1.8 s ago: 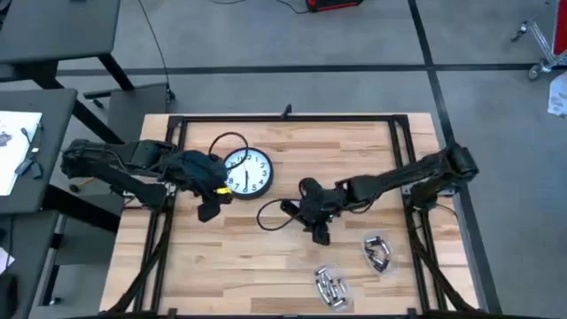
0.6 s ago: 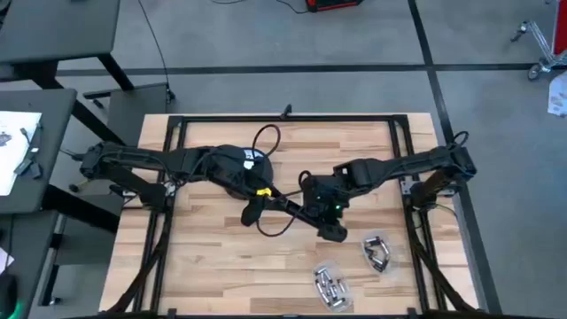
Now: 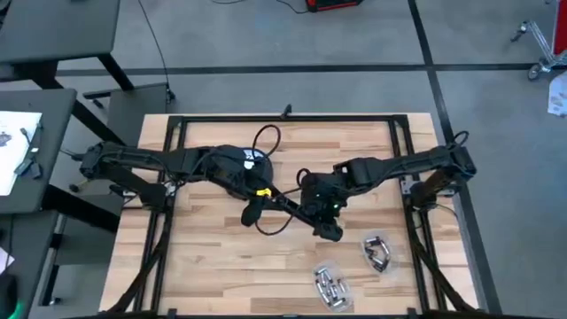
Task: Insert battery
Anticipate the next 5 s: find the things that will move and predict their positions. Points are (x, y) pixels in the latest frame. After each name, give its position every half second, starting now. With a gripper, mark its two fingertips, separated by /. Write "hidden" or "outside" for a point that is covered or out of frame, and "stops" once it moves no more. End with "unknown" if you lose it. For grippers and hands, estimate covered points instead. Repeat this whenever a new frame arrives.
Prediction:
black flashlight: (311, 219) (313, 222) (314, 227) (315, 233) (315, 237) (316, 236) (309, 226) (309, 217) (311, 208) stops
left gripper: (284, 208)/(287, 200) (283, 213)/(286, 205) (281, 216)/(286, 208) (280, 220)/(286, 212) (280, 222)/(286, 214) (282, 214)/(284, 211) (277, 211)/(285, 198) (279, 206)/(284, 192) (283, 201)/(283, 188) stops
right gripper: (307, 222)/(312, 214) (308, 226)/(314, 217) (311, 232)/(316, 223) (313, 238)/(319, 229) (315, 243)/(322, 234) (316, 242)/(322, 233) (311, 234)/(318, 225) (310, 224)/(316, 215) (311, 214)/(316, 206) stops

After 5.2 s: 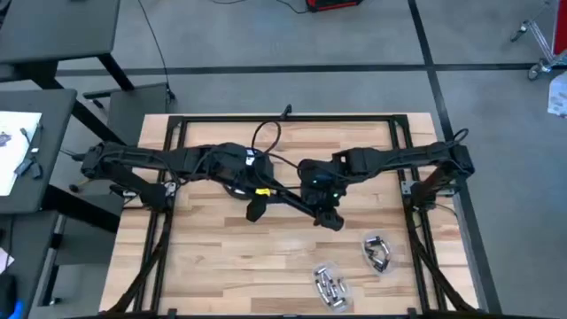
black flashlight: (311, 208) (313, 225) (316, 234) (317, 234) (316, 228) (314, 215) (312, 207) (311, 203) (311, 200) (312, 196) (311, 187)
left gripper: (283, 200)/(285, 191) (280, 214)/(285, 201) (283, 219)/(287, 209) (283, 213)/(286, 209) (283, 212)/(286, 202) (284, 210)/(286, 190) (288, 203)/(289, 184) (287, 206)/(288, 188) (285, 213)/(289, 195) (283, 214)/(288, 197) (276, 218)/(281, 203)
right gripper: (311, 214)/(316, 206) (314, 232)/(320, 223) (317, 241)/(323, 232) (317, 242)/(323, 233) (317, 236)/(323, 227) (315, 223)/(321, 214) (312, 214)/(318, 205) (311, 210)/(317, 201) (310, 206)/(317, 197) (310, 202)/(317, 193) (309, 193)/(315, 184)

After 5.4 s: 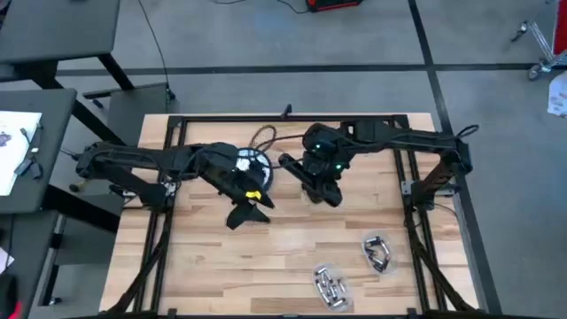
black flashlight: (311, 180) (309, 204) (302, 218) (302, 218) (301, 219) (301, 220) (301, 229) (304, 235) (310, 220) (316, 193) (323, 165)
left gripper: (270, 222)/(275, 207) (265, 198)/(267, 182) (271, 203)/(275, 187) (275, 208)/(278, 199) (274, 208)/(278, 200) (273, 209)/(277, 201) (269, 218)/(276, 204) (269, 215)/(273, 209) (263, 211)/(265, 205) (252, 206)/(254, 195) (241, 200)/(242, 185)
right gripper: (308, 185)/(315, 176) (307, 209)/(313, 201) (299, 222)/(305, 214) (299, 223)/(305, 214) (299, 223)/(304, 215) (299, 224)/(305, 215) (303, 237)/(309, 227) (306, 244)/(313, 234) (310, 230)/(316, 221) (313, 204)/(320, 194) (317, 177)/(323, 167)

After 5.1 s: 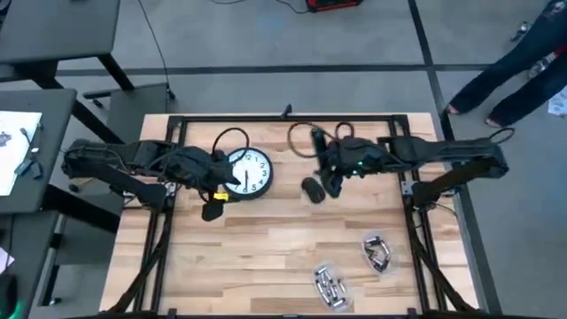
black flashlight: (324, 159) (338, 158) (349, 156) (348, 158) (348, 159) (344, 163) stops
left gripper: (239, 199)/(240, 183) (251, 189)/(253, 173) (261, 180)/(264, 164) (263, 179)/(266, 162) (263, 179)/(265, 163) (262, 180)/(264, 165) (259, 183)/(261, 169) (252, 191)/(253, 180) (232, 195)/(236, 182) stops
right gripper: (318, 172)/(323, 162) (332, 169)/(337, 160) (343, 167)/(348, 159) (342, 169)/(347, 161) (341, 172)/(347, 162) (336, 182)/(344, 168) (328, 205)/(333, 186) (300, 224)/(306, 212) (298, 210)/(302, 192) (304, 198)/(313, 183) (308, 201)/(319, 188)

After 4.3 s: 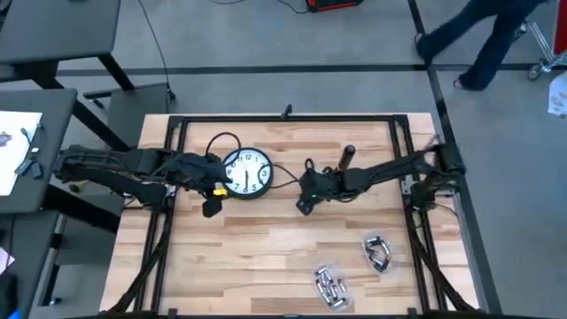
black computer mouse: hidden hidden hidden (336, 191) (334, 191) (322, 201) (310, 210) (307, 214) (302, 216) (298, 218) (299, 221)
right gripper: (303, 198)/(311, 182) (305, 197)/(316, 184) (312, 206)/(323, 194) (329, 200)/(340, 189) (329, 198)/(339, 187) (318, 208)/(326, 195) (307, 217)/(313, 204) (305, 222)/(310, 207) (301, 224)/(306, 209) stops

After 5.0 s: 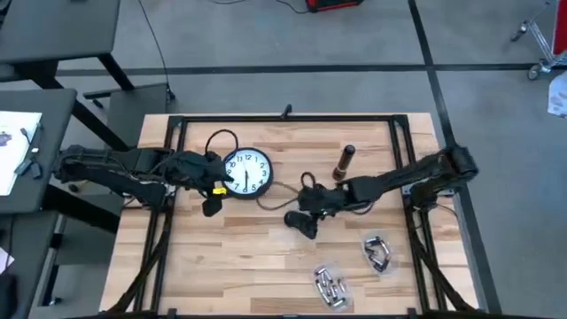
black computer mouse: (299, 221) (299, 221) (299, 221) (298, 219) (300, 218) (303, 218) (302, 218) (302, 227) (289, 223) stops
left gripper: (229, 193)/(234, 180) (251, 205)/(252, 191) (273, 219)/(274, 206) (280, 221)/(281, 207) (285, 223)/(286, 209) (289, 224)/(290, 211) (283, 223)/(284, 209) (257, 206)/(258, 193) (248, 203)/(249, 190) stops
right gripper: (300, 224)/(303, 208) (315, 222)/(325, 214) (309, 229)/(314, 220) (306, 226)/(310, 215) (305, 225)/(308, 212) (305, 225)/(307, 212) (303, 225)/(306, 212) (299, 230)/(300, 222) (289, 229)/(287, 218) (291, 235)/(287, 222) (329, 236)/(324, 224)

